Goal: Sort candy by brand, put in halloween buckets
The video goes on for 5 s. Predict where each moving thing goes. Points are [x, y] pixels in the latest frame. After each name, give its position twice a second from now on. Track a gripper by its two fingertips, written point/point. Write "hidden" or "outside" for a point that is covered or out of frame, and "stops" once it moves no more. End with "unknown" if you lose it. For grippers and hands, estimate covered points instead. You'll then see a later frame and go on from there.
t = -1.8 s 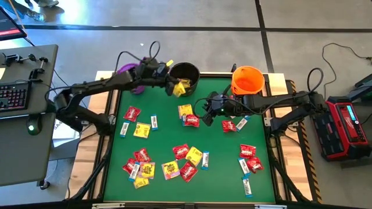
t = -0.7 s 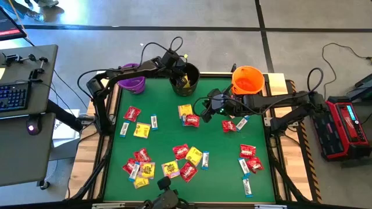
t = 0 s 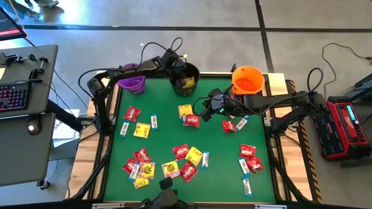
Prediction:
yellow and pink candy packet: [146, 170] [146, 170] [146, 170] [146, 170] [146, 170] [146, 170] [146, 170] [145, 170] [143, 170] [143, 168] [155, 143]
robot's left gripper: [185, 76]/[186, 78] [184, 73]/[184, 73] [175, 83]/[175, 83] [164, 115]/[164, 115] [147, 147]/[147, 147] [143, 157]/[142, 161] [144, 159]/[144, 167] [143, 165]/[142, 173] [138, 165]/[138, 171] [138, 165]/[138, 166] [152, 145]/[152, 145]
robot's right gripper: [203, 104]/[204, 102] [201, 100]/[202, 99] [199, 105]/[199, 105] [199, 110]/[199, 110] stops

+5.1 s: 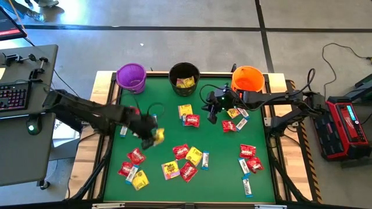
yellow and pink candy packet: [158, 138] [170, 111] [178, 92] [181, 82] [182, 78] [186, 76] [186, 77] [186, 79] [186, 80] stops
robot's left gripper: [155, 139]/[155, 139] [169, 112]/[169, 112] [177, 97]/[177, 97] [181, 87]/[181, 87] [179, 84]/[179, 84] [181, 79]/[181, 79] [183, 83]/[183, 83] [183, 81]/[185, 83] [185, 77]/[186, 78] [183, 73]/[183, 73] [177, 92]/[177, 92]
robot's right gripper: [201, 109]/[201, 109] [201, 109]/[201, 109] [201, 108]/[201, 108] [201, 108]/[201, 108] [201, 107]/[201, 107] [200, 106]/[200, 106] [201, 103]/[201, 103] [201, 103]/[201, 103] [202, 100]/[202, 100] [201, 102]/[201, 102] [201, 110]/[201, 110]

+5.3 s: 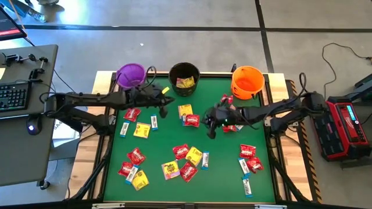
robot's left gripper: [175, 100]/[175, 100] [174, 114]/[174, 114] [173, 128]/[173, 128] [170, 138]/[170, 138] [169, 140]/[169, 140] [169, 140]/[169, 140] [170, 139]/[170, 139] [171, 133]/[171, 133] [169, 132]/[169, 135] [169, 130]/[169, 135] [163, 123]/[163, 126]
robot's right gripper: [200, 123]/[200, 123] [202, 146]/[203, 143] [186, 167]/[187, 159] [176, 178]/[176, 170] [178, 175]/[178, 167] [177, 175]/[176, 168] [176, 174]/[176, 173] [175, 160]/[175, 160] [177, 150]/[177, 150] [181, 145]/[181, 145] [181, 129]/[181, 129]

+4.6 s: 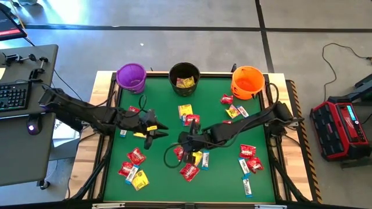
yellow and pink candy packet: hidden hidden hidden [176, 93] [176, 92] [176, 91] [176, 90] [177, 88] [177, 86] [178, 85] [180, 80]
robot's left gripper: [168, 129]/[168, 134] [162, 122]/[162, 125] stops
robot's right gripper: [182, 143]/[182, 143] [181, 126]/[181, 126] [176, 102]/[176, 102] [177, 90]/[177, 90] [177, 88]/[177, 88] [177, 88]/[177, 88] [178, 86]/[178, 86] [178, 85]/[178, 85] [179, 84]/[179, 84] [180, 82]/[180, 82] [183, 75]/[183, 75]

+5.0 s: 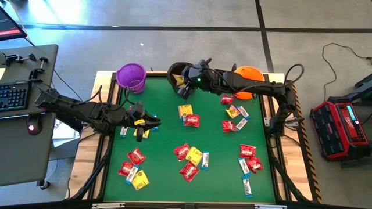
yellow and pink candy packet: [180, 80] [185, 70] [182, 74] [182, 80] stops
robot's right gripper: [183, 75]/[183, 75] [188, 65]/[188, 65] [184, 68]/[184, 68] [184, 70]/[184, 70] [184, 72]/[186, 70] [188, 77]/[189, 75] [185, 80]/[185, 80] [183, 90]/[183, 90] [179, 92]/[179, 92] [174, 100]/[174, 100] [172, 107]/[172, 107]

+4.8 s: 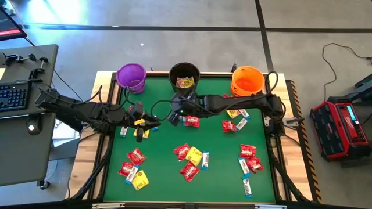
robot's right gripper: [173, 104]/[173, 104] [170, 112]/[170, 112] [178, 121]/[178, 121] [179, 122]/[179, 122] [179, 122]/[179, 122] [179, 122]/[179, 122] [179, 122]/[179, 122] [179, 123]/[179, 123] [187, 141]/[187, 141] [192, 151]/[193, 150] [192, 153]/[193, 148]

